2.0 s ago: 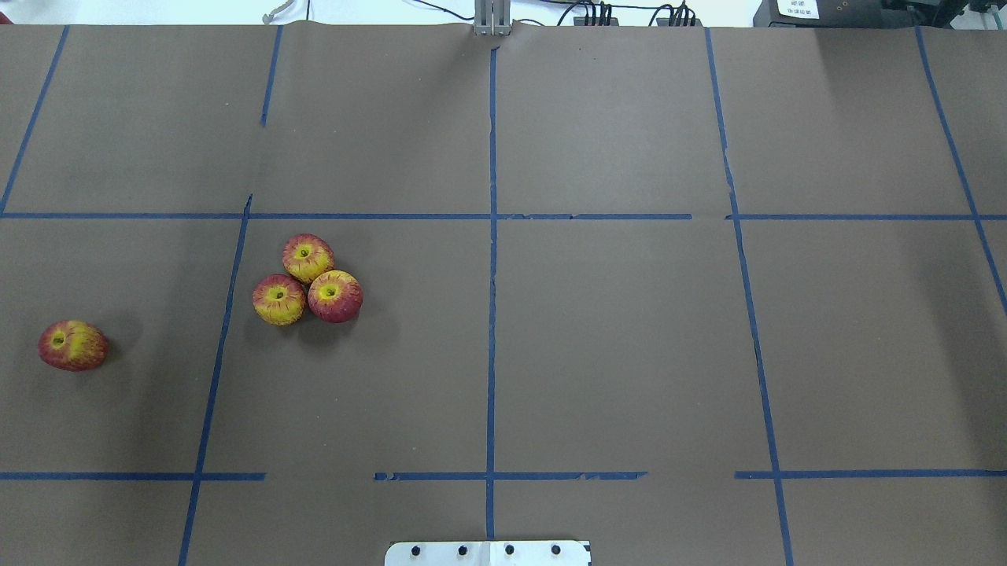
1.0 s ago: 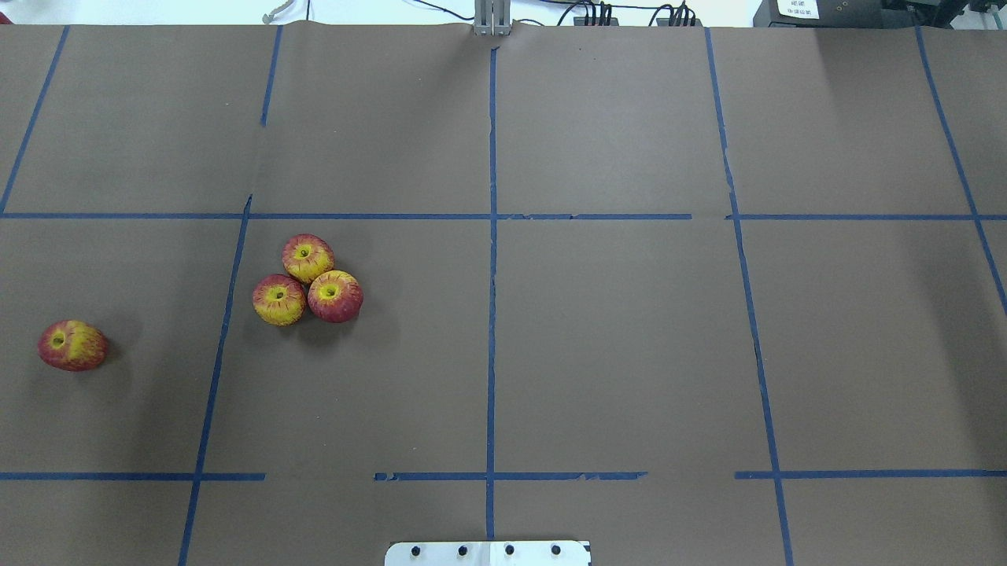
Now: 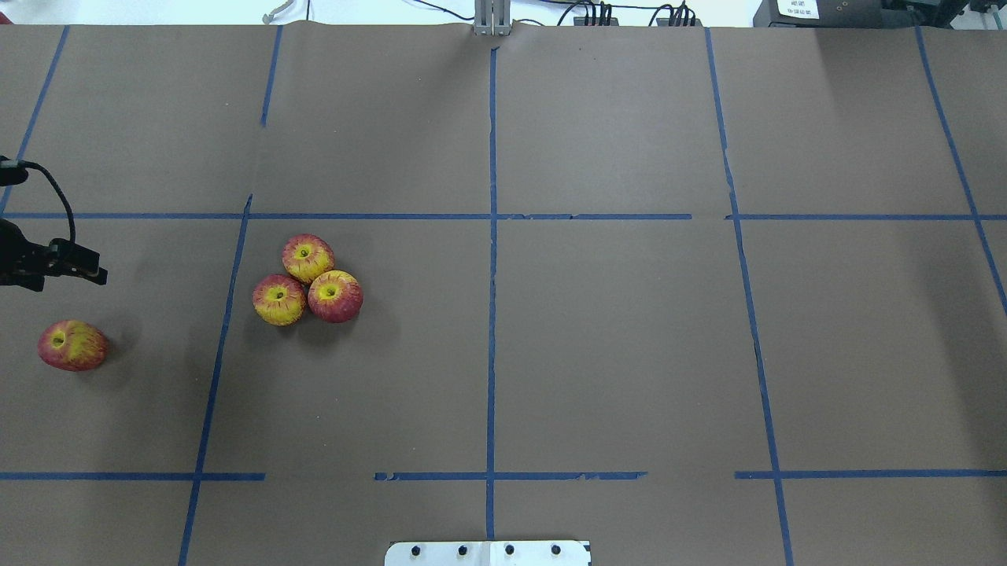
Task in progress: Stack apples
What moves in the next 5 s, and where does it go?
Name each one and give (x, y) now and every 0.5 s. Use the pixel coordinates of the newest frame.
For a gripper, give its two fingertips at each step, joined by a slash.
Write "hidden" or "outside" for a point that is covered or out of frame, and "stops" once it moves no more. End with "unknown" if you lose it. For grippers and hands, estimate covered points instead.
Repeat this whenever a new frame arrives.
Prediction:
red-yellow apple: (72, 344) (72, 345) (72, 345) (73, 345) (82, 336) (146, 304) (223, 270) (250, 277) (278, 284) (287, 286) (288, 282)
robot's left gripper: (42, 286)/(101, 282) (39, 312)/(100, 308) (31, 329)/(91, 326) (43, 346)/(101, 345) (54, 348)/(99, 348) (108, 314)/(153, 308) (221, 277)/(270, 263) (251, 273)/(299, 259) (258, 294)/(305, 281) (269, 299)/(317, 288) (267, 297)/(315, 285)

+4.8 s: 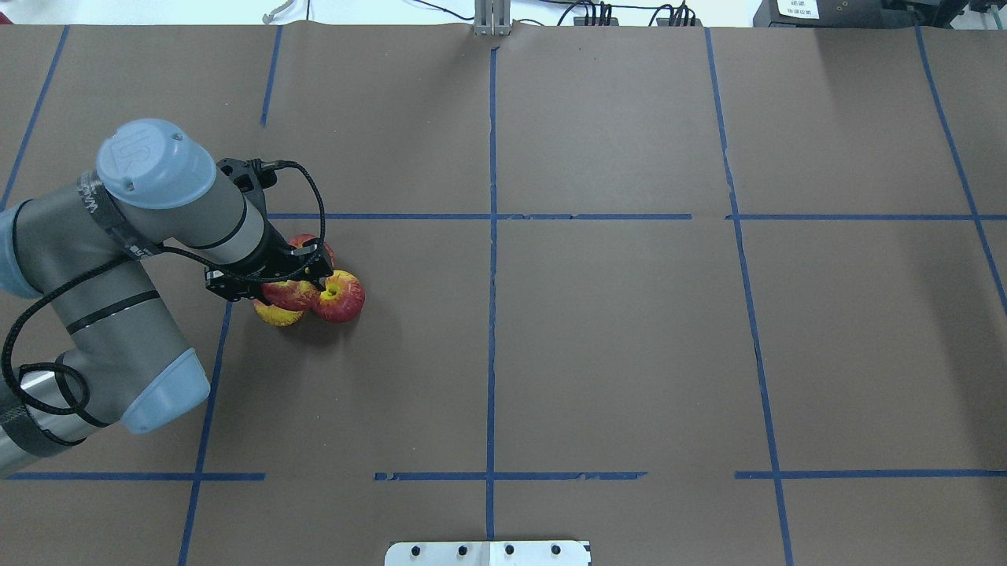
robot's left gripper: (269, 298)/(317, 286) (267, 292)/(314, 281) (266, 290)/(313, 279) (263, 292)/(321, 278) (252, 271)/(314, 258) (172, 226)/(239, 222) outside/(66, 201) outside outside outside outside

